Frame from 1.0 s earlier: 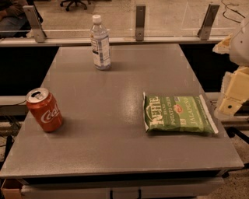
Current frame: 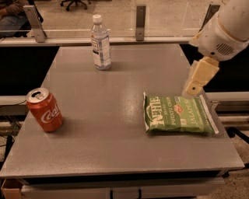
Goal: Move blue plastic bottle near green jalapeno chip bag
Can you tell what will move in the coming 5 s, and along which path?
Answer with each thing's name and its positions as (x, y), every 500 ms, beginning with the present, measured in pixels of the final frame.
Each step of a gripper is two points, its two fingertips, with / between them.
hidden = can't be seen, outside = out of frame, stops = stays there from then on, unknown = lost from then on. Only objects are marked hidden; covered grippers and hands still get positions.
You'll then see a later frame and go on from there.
clear plastic water bottle: (101, 45) (101, 45) (101, 45) (101, 45) (101, 45) (101, 45) (103, 43) (105, 40) (108, 37) (113, 31) (115, 32)
robot gripper: (186, 96)/(191, 42) (164, 84)/(174, 40) (143, 73)/(157, 37) (122, 65)/(141, 35) (104, 62)/(125, 34) (94, 58)/(112, 32) (92, 53)/(107, 31) (95, 47)/(106, 29) (97, 40)/(104, 28) (102, 35)/(110, 21) (104, 36)/(111, 22)

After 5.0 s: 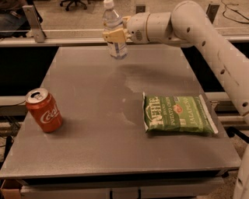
clear plastic water bottle: (115, 32) (122, 34) (131, 37) (150, 39) (168, 40) (175, 53) (179, 61) (177, 63) (177, 65) stops
robot gripper: (104, 36)/(111, 22) (110, 38)/(118, 22) (119, 41)/(128, 26) (138, 42)/(146, 27) (156, 44)/(165, 29) (163, 56)/(172, 42) (167, 63)/(176, 50) (165, 66)/(175, 52) (165, 68)/(175, 52) (174, 70)/(188, 43) (184, 72)/(201, 34)

